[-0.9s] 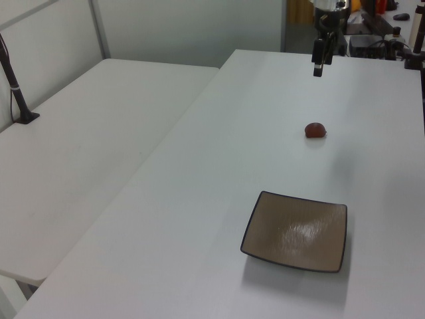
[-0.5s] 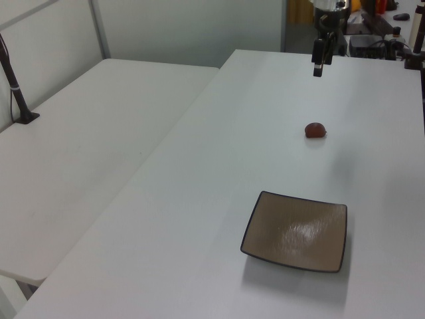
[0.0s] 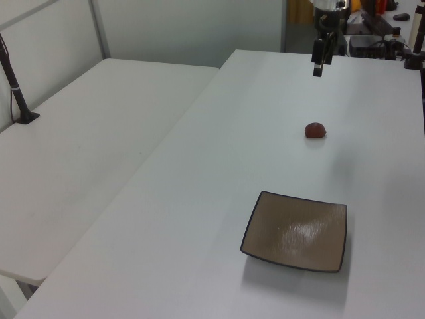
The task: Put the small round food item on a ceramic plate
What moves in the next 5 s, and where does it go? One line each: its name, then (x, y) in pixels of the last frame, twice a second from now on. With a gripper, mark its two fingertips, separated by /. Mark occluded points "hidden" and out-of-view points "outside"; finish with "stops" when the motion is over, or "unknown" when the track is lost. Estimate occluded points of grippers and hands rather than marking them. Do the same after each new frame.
small reddish-brown round food item: (315, 130) (315, 130) (315, 130) (315, 130) (315, 130) (315, 130) (315, 130) (315, 130) (308, 130) (291, 147) (285, 170)
gripper: (327, 65)/(318, 77) (325, 64)/(321, 76) (322, 57)/(323, 71) (318, 76)/(319, 91) (315, 102)/(317, 117) (313, 116)/(315, 132) (313, 127)/(316, 141) (313, 133)/(314, 138) (307, 132)/(306, 137) (290, 149)/(288, 155) (281, 171)/(278, 177)

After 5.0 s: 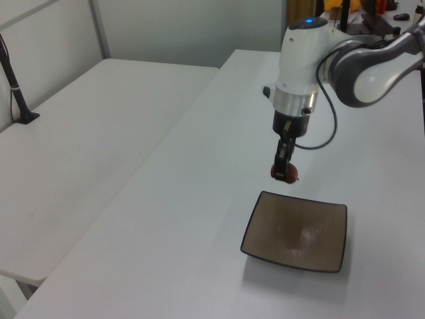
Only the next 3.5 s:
small reddish-brown round food item: (284, 173) (290, 232) (290, 238) stops
gripper: (282, 175)/(280, 182) (300, 219)/(299, 232) (299, 206)/(297, 230) (316, 132)/(311, 154) (326, 93)/(317, 111) (331, 69)/(322, 81) (329, 73)/(320, 84) (327, 74)/(317, 87)

